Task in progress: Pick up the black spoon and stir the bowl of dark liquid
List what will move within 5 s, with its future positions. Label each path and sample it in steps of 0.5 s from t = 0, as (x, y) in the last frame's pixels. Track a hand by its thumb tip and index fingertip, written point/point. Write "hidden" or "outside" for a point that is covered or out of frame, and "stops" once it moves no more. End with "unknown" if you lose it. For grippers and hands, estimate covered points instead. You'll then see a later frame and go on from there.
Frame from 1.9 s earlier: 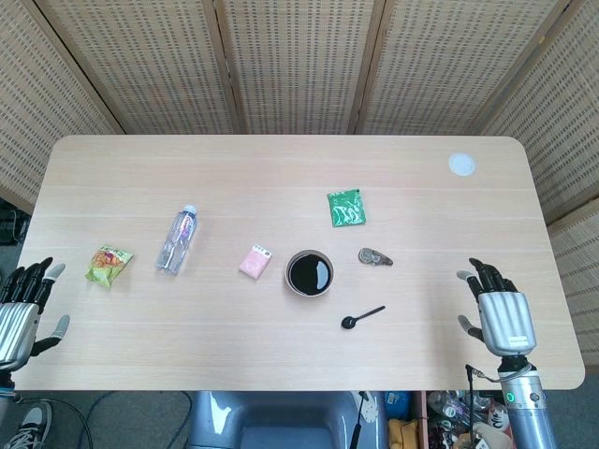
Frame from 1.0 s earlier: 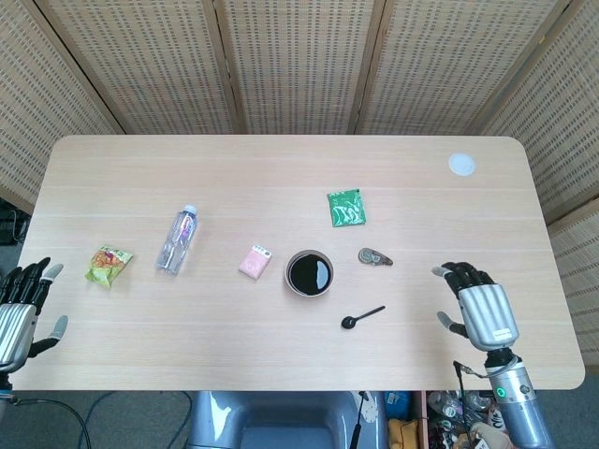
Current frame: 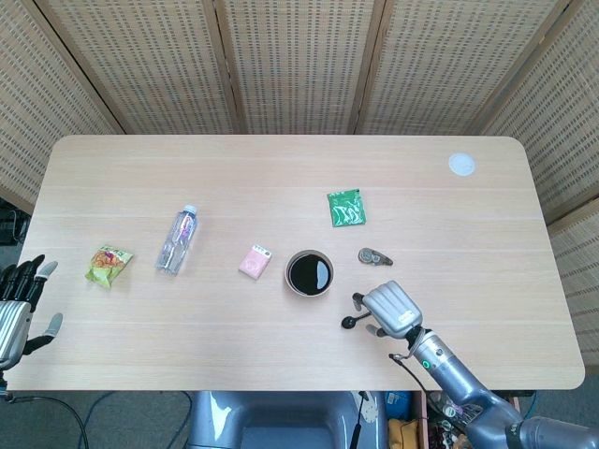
black spoon: (361, 317) (361, 317) (361, 317) (365, 313) (367, 315) (368, 315) (368, 315) (369, 316) (370, 318) (367, 311) (354, 288)
right robot hand: (368, 327)/(358, 308) (362, 322)/(351, 308) (364, 316)/(357, 306) (370, 311)/(363, 303) (377, 311)/(370, 302) (383, 311)/(376, 302) (386, 311)/(379, 302) (386, 311)/(379, 303) (386, 311)/(379, 303) (382, 302)/(375, 295) (372, 279)/(365, 271)

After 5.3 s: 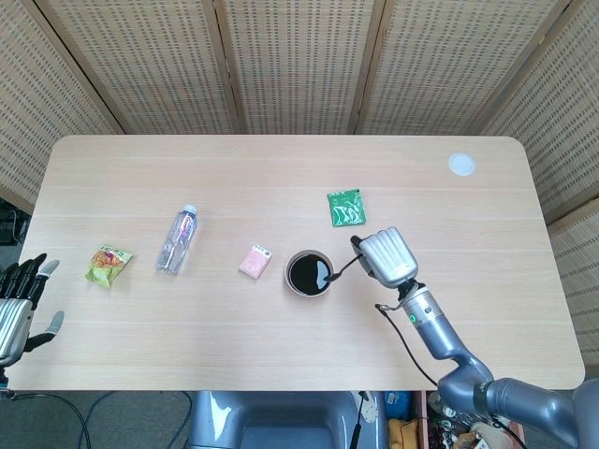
black spoon: (343, 268) (325, 265) (311, 265) hidden hidden hidden hidden (306, 265) hidden hidden (305, 265)
left robot hand: (62, 312)/(58, 261) (59, 314)/(55, 262) (56, 315)/(53, 265) (53, 318)/(49, 267) stops
right robot hand: (363, 259)/(358, 252) (340, 256)/(335, 248) (319, 256)/(312, 248) (307, 257)/(300, 250) (299, 261)/(294, 254) (302, 264)/(297, 257) (309, 267)/(304, 261) (310, 261)/(305, 254) stops

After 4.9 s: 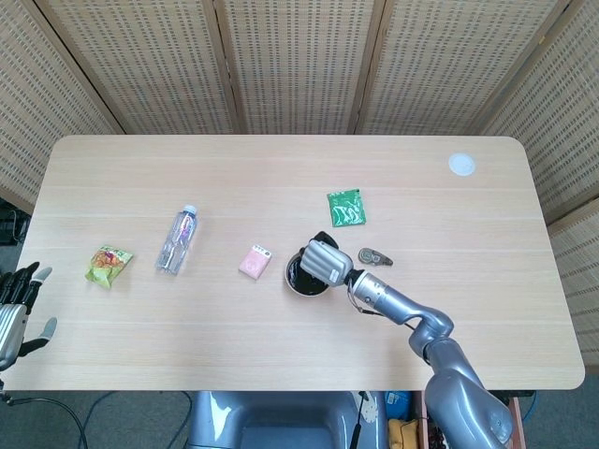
right robot hand: (308, 260)/(302, 254) (300, 263)/(294, 255) (308, 264)/(303, 257) (310, 259)/(304, 252) (305, 260)/(300, 254) (303, 263)/(298, 256) (304, 258)/(298, 253) (304, 260)/(299, 253) (306, 258)/(299, 252) (314, 249)/(305, 240) (332, 240)/(319, 220)

